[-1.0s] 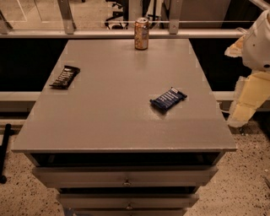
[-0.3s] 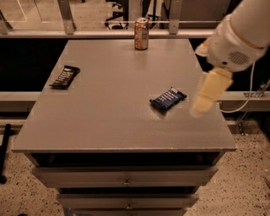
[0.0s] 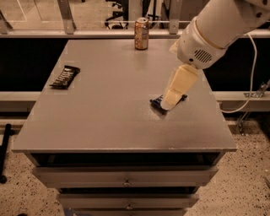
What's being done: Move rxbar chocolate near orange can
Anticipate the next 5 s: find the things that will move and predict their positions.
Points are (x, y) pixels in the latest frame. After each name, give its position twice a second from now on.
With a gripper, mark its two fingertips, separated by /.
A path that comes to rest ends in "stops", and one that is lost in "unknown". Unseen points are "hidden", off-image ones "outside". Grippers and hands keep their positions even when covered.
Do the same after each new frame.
robot gripper with yellow fingers: (165, 106)/(171, 50) (157, 104)/(163, 49) (136, 99)/(146, 46) (103, 92)/(117, 46) (86, 89)/(103, 46) (79, 88)/(97, 47) (67, 87)/(85, 50) (58, 89)/(75, 56) (52, 89)/(70, 58) (55, 84)/(65, 69) (58, 81)/(63, 73)

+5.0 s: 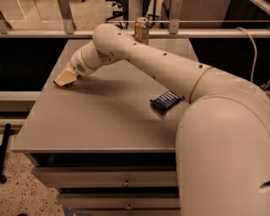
black chocolate RXBAR: (69, 75) (78, 61) (86, 51) (103, 53) (128, 51) (143, 48) (150, 46) (154, 45) (154, 44) (157, 49) (158, 50)
robot gripper with yellow fingers: (58, 81)/(63, 73) (66, 68)/(71, 60) (75, 58)/(79, 50) (92, 60)/(96, 52) (117, 57)/(121, 50) (132, 53)/(135, 46) (139, 50)/(142, 44) (143, 48)/(146, 42) (143, 47)/(146, 41) (139, 51)/(150, 35) (140, 51)/(154, 31)

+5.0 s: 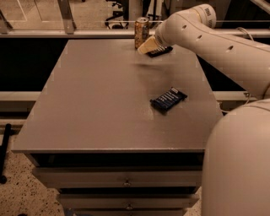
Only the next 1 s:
robot gripper with yellow fingers: (140, 51)/(154, 31) (148, 50)/(170, 30) (162, 48)/(189, 31)

